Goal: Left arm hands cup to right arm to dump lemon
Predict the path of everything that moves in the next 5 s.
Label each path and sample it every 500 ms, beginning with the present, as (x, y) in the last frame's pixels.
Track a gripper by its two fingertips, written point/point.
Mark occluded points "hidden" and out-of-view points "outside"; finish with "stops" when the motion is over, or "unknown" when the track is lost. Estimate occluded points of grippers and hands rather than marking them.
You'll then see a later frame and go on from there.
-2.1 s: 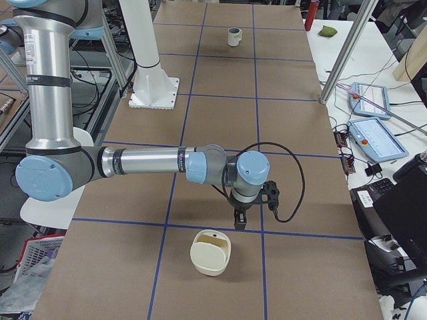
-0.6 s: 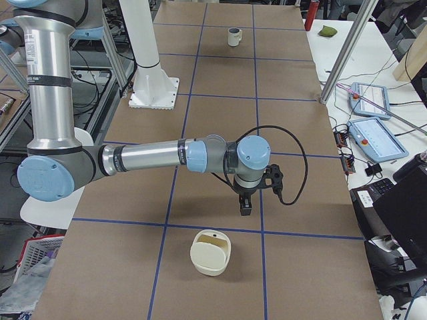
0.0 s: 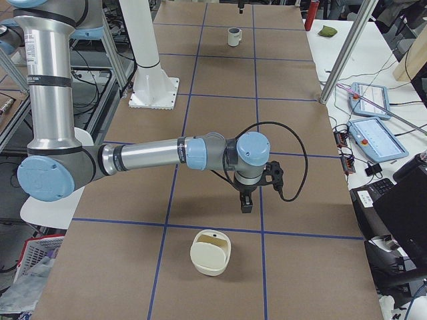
white mug: (234, 37) (234, 37) (234, 37) (234, 37) (235, 37) (236, 34) (238, 31) (246, 31) (253, 34) (259, 38) (265, 43)
robot's left gripper: (239, 10)/(240, 16) (236, 19)/(236, 25) (235, 24)/(235, 30) (237, 27)/(236, 34) (237, 31)/(237, 34) (236, 29)/(236, 29) (238, 26)/(238, 26) (246, 25)/(246, 26) (253, 26)/(253, 27) (261, 30)/(261, 30) (264, 38)/(264, 38)
robot's right gripper: (241, 185)/(244, 208) (241, 184)/(244, 208) (241, 184)/(244, 208) (241, 184)/(244, 208) (241, 185)/(244, 208) (242, 184)/(244, 208) (247, 178)/(251, 200) (256, 168)/(265, 188) (269, 152)/(284, 169) (279, 138)/(293, 154) (273, 99)/(286, 112)

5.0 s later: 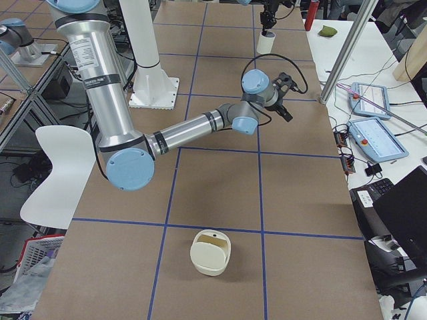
white mug: (266, 43) (266, 47) (263, 51) (257, 55) (253, 57) (250, 59) (248, 61) (246, 62) (245, 63) stops
robot's left gripper: (264, 38)/(264, 38) (264, 41)/(265, 41) (262, 43)/(262, 43) (254, 49)/(254, 50) (249, 52)/(249, 52) (246, 53)/(246, 53) (245, 53)/(245, 54) (245, 55)/(246, 55) (245, 55)/(246, 55) (244, 53)/(248, 55) (245, 49)/(252, 53)
robot's right gripper: (273, 98)/(286, 111) (256, 67)/(269, 77) (244, 58)/(258, 67) (241, 58)/(255, 66) stops

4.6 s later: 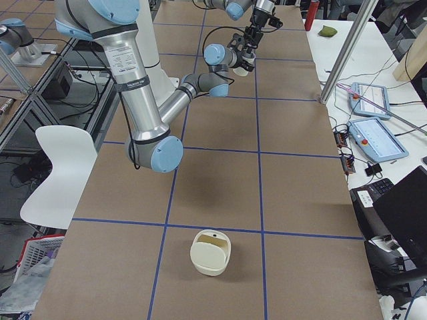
white mug: (244, 63) (248, 66) (258, 70) (267, 83) (258, 120) (249, 156) (239, 188) (227, 194) (227, 189) (229, 184) (225, 186)
yellow lemon: hidden hidden hidden hidden hidden hidden (232, 189) (222, 192) (225, 191) hidden hidden
robot's left gripper: (244, 52)/(249, 55) (246, 48)/(253, 52) (250, 44)/(258, 48) (252, 42)/(260, 46) (253, 40)/(261, 43) (253, 39)/(261, 42) (255, 37)/(263, 40) stops
robot's right gripper: (240, 59)/(252, 67) (243, 62)/(254, 70) (263, 70)/(275, 79) (284, 101)/(294, 114) (268, 142)/(275, 159) (249, 164)/(252, 186) (236, 180)/(236, 203) (227, 181)/(225, 203) (230, 176)/(227, 197) (233, 172)/(231, 191) (229, 178)/(226, 195)

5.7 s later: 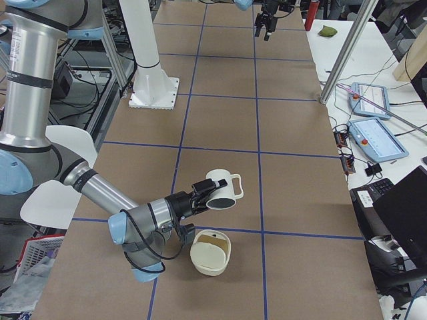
robot's right gripper: (227, 183)/(224, 196) (228, 185)/(224, 196) (225, 191)/(221, 199) (224, 194)/(220, 199) (224, 195)/(220, 198) (224, 194)/(219, 196) (225, 194)/(220, 194) (226, 194)/(221, 191) (224, 192)/(219, 189) (225, 189)/(220, 186) (226, 181)/(222, 182)

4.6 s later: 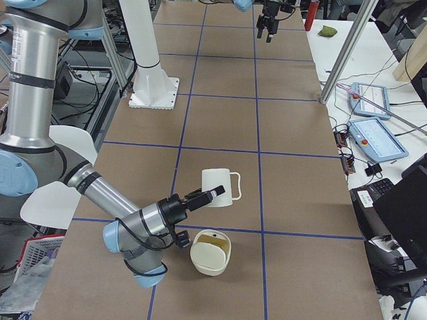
white mug: (218, 187) (219, 181) (222, 175) (225, 171) (229, 171) (233, 169) (239, 165) (250, 153) (271, 135) (275, 123) (268, 113)
robot's right gripper: (225, 188)/(220, 186) (226, 180)/(222, 181) (228, 170)/(226, 175) (230, 164)/(230, 176) (231, 165)/(232, 182) (233, 165)/(236, 186) (241, 150)/(243, 173) (256, 137)/(258, 161) (271, 124)/(275, 146) (274, 121)/(280, 138) (266, 108)/(275, 121)

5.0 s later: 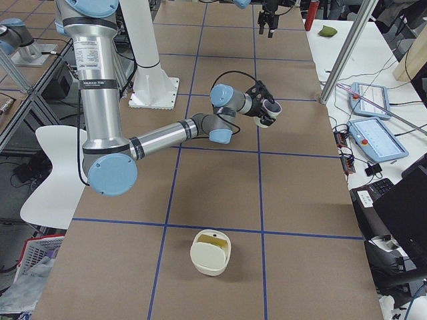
white mug: (268, 113) (262, 101) (255, 91) (248, 87) (241, 84) (236, 80) (236, 77) (236, 74) stops
robot's left gripper: (261, 37)/(270, 40) (261, 37)/(269, 40) (260, 37)/(268, 40) (258, 39)/(265, 42) (254, 43)/(261, 46) (248, 49)/(254, 53) (244, 53)/(249, 57) (239, 58)/(244, 62) (237, 62)/(241, 65) stops
robot's right gripper: (266, 108)/(275, 121) (260, 95)/(269, 107) (252, 85)/(261, 95) (245, 84)/(255, 91) (237, 82)/(247, 88) (234, 78)/(243, 84) (234, 74)/(243, 79) stops

